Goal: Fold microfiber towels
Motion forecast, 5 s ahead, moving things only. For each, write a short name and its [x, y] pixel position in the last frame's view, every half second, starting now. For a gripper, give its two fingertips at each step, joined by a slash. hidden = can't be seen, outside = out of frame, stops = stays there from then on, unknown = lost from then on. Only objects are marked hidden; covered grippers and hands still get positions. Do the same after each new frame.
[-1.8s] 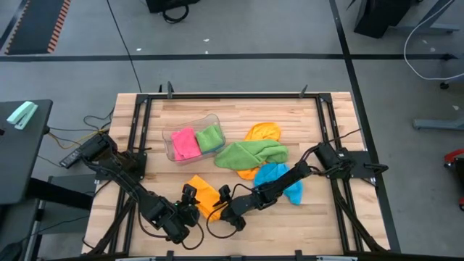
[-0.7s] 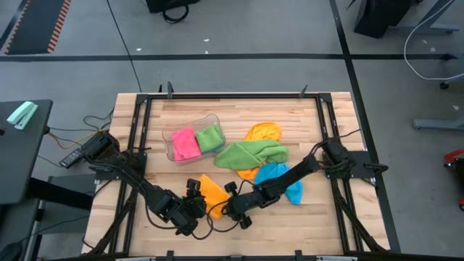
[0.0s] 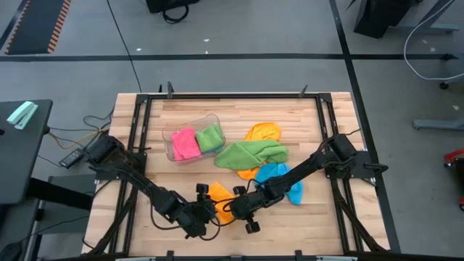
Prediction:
orange microfiber towel: [222, 202] [224, 203] [225, 205] [227, 207] [228, 212] [232, 212] [236, 212] stops
robot's right gripper: [235, 218]/[234, 217] [236, 219]/[236, 218] [237, 222]/[237, 220] [237, 222]/[237, 220] [244, 226]/[243, 225] [248, 226]/[248, 225] [252, 226]/[252, 225] [254, 228]/[254, 227] [253, 227]/[253, 226] stops

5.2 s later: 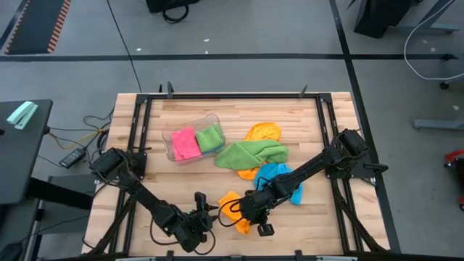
orange microfiber towel: [236, 212] [236, 212] [236, 212] [235, 213] [234, 214] [233, 213] [232, 214] [233, 217] [235, 220] stops
robot's left gripper: [219, 207]/[219, 216] [219, 193]/[221, 201] [222, 197]/[223, 205] stops
robot's right gripper: [251, 226]/[250, 224] [250, 226]/[250, 225] [249, 225]/[248, 224] [240, 222]/[240, 221] [234, 219]/[233, 218] [231, 217]/[228, 211] [227, 213]/[224, 204] [225, 207]/[222, 198] [229, 207]/[226, 198] [242, 236]/[237, 227] [247, 247]/[242, 236]

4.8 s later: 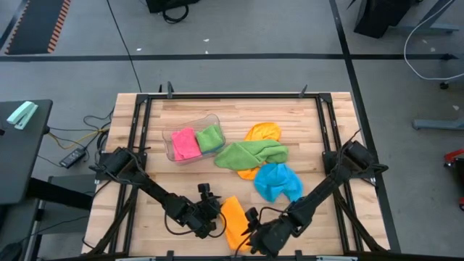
robot's left gripper: [221, 198]/[222, 206] [220, 198]/[222, 206] [220, 198]/[222, 206] [220, 198]/[221, 206] [220, 198]/[221, 207] [220, 200]/[220, 208] [217, 205]/[217, 213] [216, 207]/[216, 215] [219, 210]/[219, 219] [222, 205]/[222, 214] [224, 206]/[224, 214]
robot's right gripper: [246, 244]/[241, 234] [245, 251]/[240, 239] [246, 251]/[240, 240] [244, 245]/[239, 235] [243, 237]/[241, 233] [243, 236]/[243, 234] [246, 237]/[245, 235] [253, 245]/[253, 243] [250, 237]/[249, 235] [243, 226]/[243, 225] [238, 220]/[239, 219]

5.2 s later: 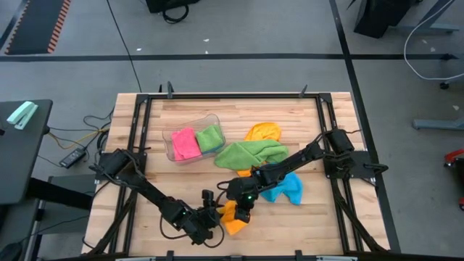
orange microfiber towel: [233, 217] [233, 216] [233, 216] [233, 215] [233, 215] [232, 210] stops
robot's left gripper: [224, 206]/[224, 214] [223, 205]/[223, 214] [217, 217]/[215, 226] [223, 220]/[223, 229] stops
robot's right gripper: [235, 219]/[236, 218] [233, 218]/[234, 216] [234, 217]/[234, 216] [234, 217]/[234, 215] [233, 215]/[234, 213] [230, 207]/[233, 202] [227, 201]/[230, 194] [228, 201]/[229, 193] [227, 202]/[229, 194] [222, 203]/[223, 195] [223, 200]/[224, 192]

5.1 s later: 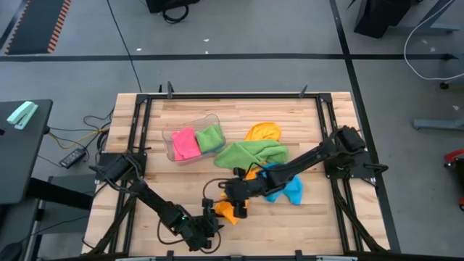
robot's right gripper: [225, 201]/[225, 192] [235, 207]/[232, 198] [236, 211]/[233, 203] [236, 205]/[232, 198] [231, 203]/[227, 196] [227, 199]/[225, 192] [227, 204]/[224, 196] [221, 205]/[221, 195] [219, 202]/[221, 193] [222, 205]/[223, 197] [224, 208]/[225, 201]

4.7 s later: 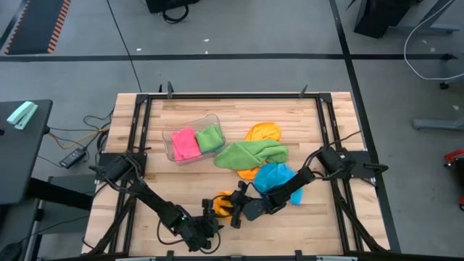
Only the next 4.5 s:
orange microfiber towel: [225, 205] [224, 206] [226, 208] [228, 210] [229, 210] [230, 210] [229, 210] [229, 211] [229, 210] [229, 218]
robot's left gripper: [224, 218]/[223, 226] [223, 220]/[222, 229] [222, 218]/[221, 227] [222, 217]/[222, 226] [226, 213]/[226, 222] [234, 215]/[234, 224] [232, 220]/[232, 229] [230, 218]/[230, 227] [230, 219]/[229, 228] [226, 230]/[224, 239]
robot's right gripper: [222, 207]/[223, 200] [224, 208]/[226, 201] [223, 211]/[224, 203] [222, 208]/[222, 200] [225, 201]/[226, 193] [225, 200]/[226, 192] [225, 201]/[226, 193] [227, 196]/[228, 188] [226, 198]/[227, 190] [236, 220]/[234, 212]

